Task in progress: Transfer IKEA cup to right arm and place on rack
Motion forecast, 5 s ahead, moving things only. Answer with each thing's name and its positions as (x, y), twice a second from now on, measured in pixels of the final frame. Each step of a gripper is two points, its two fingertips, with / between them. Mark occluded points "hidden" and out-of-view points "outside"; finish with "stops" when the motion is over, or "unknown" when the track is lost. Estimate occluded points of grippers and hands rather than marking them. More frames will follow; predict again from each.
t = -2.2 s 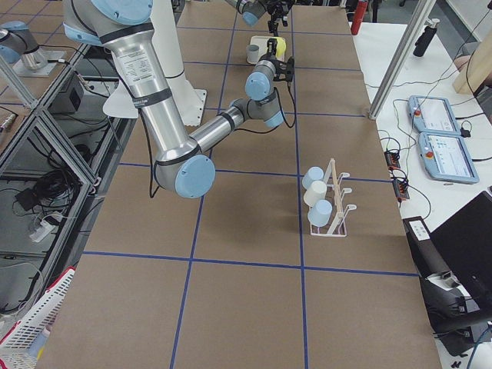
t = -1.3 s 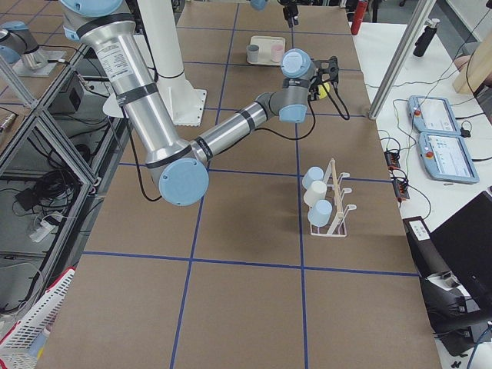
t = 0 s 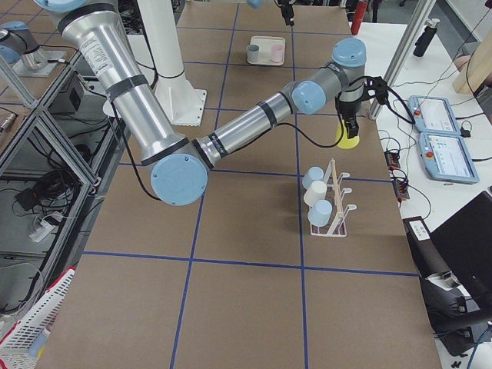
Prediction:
yellow cup: (347, 135) (354, 145) (357, 155) (352, 161) (348, 167) (347, 173) (346, 178) (346, 183) stops
robot's left gripper: (288, 24)/(292, 24) (287, 23)/(291, 24) (286, 22)/(290, 23) (285, 22)/(289, 22) (285, 22)/(289, 22) (285, 22)/(289, 22) (283, 22)/(287, 22) (276, 21)/(280, 24) (259, 26)/(263, 31) (248, 35)/(251, 41) (248, 40)/(252, 46)
robot's right gripper: (347, 124)/(351, 139) (353, 141)/(358, 156) (358, 144)/(362, 158) (351, 152)/(355, 166) (348, 157)/(352, 171) (345, 160)/(349, 175) (346, 157)/(352, 177) (348, 152)/(354, 172) (346, 147)/(352, 167) stops

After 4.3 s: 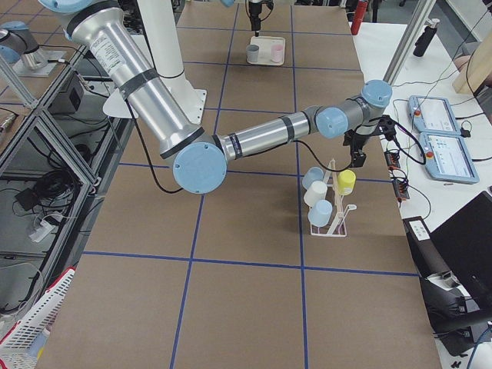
grey cup: (253, 54) (253, 54) (253, 54) (253, 54) (255, 43) (261, 48) (267, 54) (270, 50) (268, 41) (267, 33) (265, 26)
robot's left gripper: (251, 31)/(254, 37) (248, 38)/(251, 44) (249, 42)/(252, 47) (250, 46)/(251, 47) (253, 36)/(253, 36) (262, 39)/(262, 39) (265, 49)/(266, 49) (268, 49)/(268, 48) (269, 40)/(269, 40) (263, 31)/(264, 30) (258, 30)/(258, 29)
robot's right gripper: (344, 146)/(351, 167) (343, 147)/(349, 167) (343, 147)/(349, 167) (343, 146)/(349, 166) (339, 136)/(345, 155) (326, 105)/(328, 124) (310, 81)/(309, 102) (295, 57)/(294, 80) (278, 40)/(276, 62) (266, 33)/(264, 54) (264, 29)/(261, 50)

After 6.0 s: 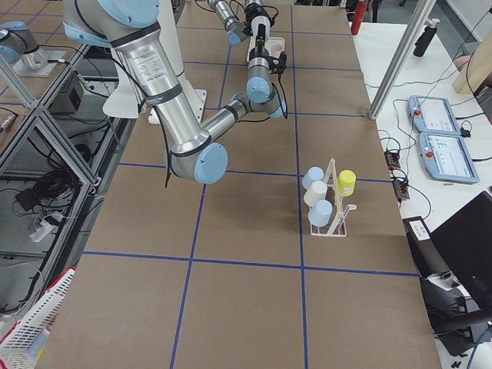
grey cup: (261, 28) (259, 29) (259, 29) (259, 30) (259, 30) (278, 50) (299, 73) (326, 104) (352, 136) (354, 156) (355, 176)
robot's left gripper: (255, 32)/(255, 32) (254, 33)/(254, 33) (253, 34)/(254, 33) (250, 37)/(258, 28) (252, 38)/(266, 23) (267, 36)/(279, 21) (281, 38)/(290, 26) (292, 36)/(299, 30) (297, 32)/(303, 31) stops
robot's right gripper: (261, 25)/(258, 45) (260, 25)/(258, 43) (260, 26)/(258, 40) (260, 27)/(258, 41) (259, 27)/(257, 41) (269, 35)/(268, 50) (295, 64)/(296, 80) (332, 90)/(334, 108) (350, 130)/(353, 148) (357, 156)/(361, 173) (357, 168)/(360, 184)

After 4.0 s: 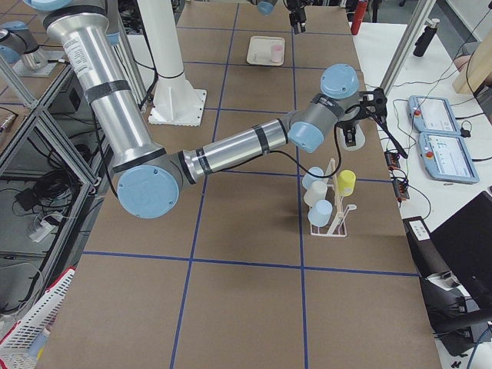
grey cup: (353, 137) (354, 157) (355, 176) (355, 183) (354, 184) (353, 185) (351, 186) (349, 187) (348, 192) (347, 196) (347, 196)
robot's left gripper: (297, 32)/(303, 30) (296, 30)/(302, 30) (295, 29)/(300, 30) (295, 29)/(300, 29) (295, 28)/(300, 29) (294, 28)/(299, 28) (294, 27)/(299, 27) (294, 27)/(299, 27) (294, 27)/(298, 27) (291, 27)/(295, 28) (285, 27)/(288, 32)
robot's right gripper: (350, 131)/(354, 149) (357, 157)/(361, 173) (357, 168)/(360, 184) (355, 170)/(359, 186) (355, 173)/(358, 188) (352, 174)/(355, 189) (351, 174)/(354, 189) (349, 176)/(352, 191) (348, 173)/(352, 192) (352, 167)/(357, 188) (357, 155)/(362, 177)

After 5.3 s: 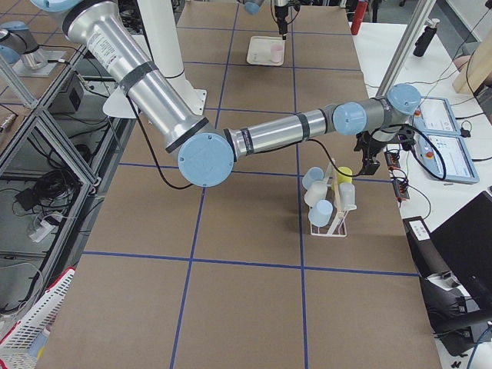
pink cup: (277, 53) (277, 53) (277, 53) (278, 51) (280, 49) (282, 47) (281, 44) (279, 41) (275, 35) (270, 27) (267, 23)
robot's left gripper: (281, 33)/(284, 38) (273, 36)/(274, 42) (273, 39)/(274, 45) (274, 43)/(275, 47) (274, 44)/(275, 44) (279, 38)/(279, 38) (279, 46)/(279, 46) (276, 44)/(276, 44) (270, 34)/(270, 33) (263, 26)/(264, 26) (261, 22)/(262, 22)
robot's right gripper: (356, 152)/(361, 173) (352, 148)/(356, 169) (331, 138)/(334, 160) (319, 129)/(321, 150) (306, 117)/(308, 138) (296, 105)/(297, 124) (287, 83)/(285, 103) (276, 65)/(273, 87) (272, 46)/(269, 67) (266, 27)/(264, 48) (263, 20)/(261, 42)

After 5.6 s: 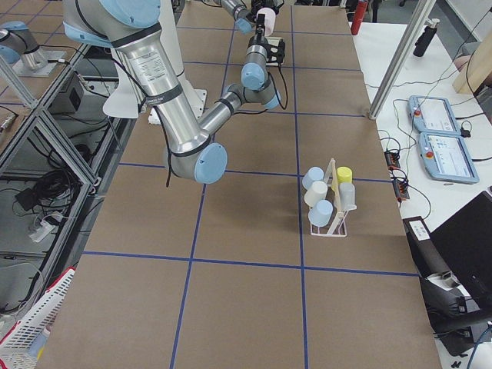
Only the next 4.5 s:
pink cup: (265, 22) (264, 21) (263, 21) (262, 21) (262, 21) (262, 20) (261, 20) (261, 19) (271, 38) (281, 59)
robot's left gripper: (259, 22)/(260, 21) (258, 21)/(258, 21) (256, 21)/(257, 21) (256, 21)/(256, 21) (256, 21)/(256, 21) (255, 22)/(256, 21) (253, 23)/(256, 21) (248, 24)/(264, 13) (258, 26)/(273, 13) (271, 32)/(284, 19)
robot's right gripper: (263, 15)/(261, 36) (262, 15)/(260, 36) (262, 15)/(260, 35) (261, 15)/(259, 34) (259, 16)/(258, 35) (259, 17)/(258, 31) (260, 17)/(259, 31) (259, 16)/(258, 30) (258, 23)/(257, 37) (283, 58)/(280, 73)

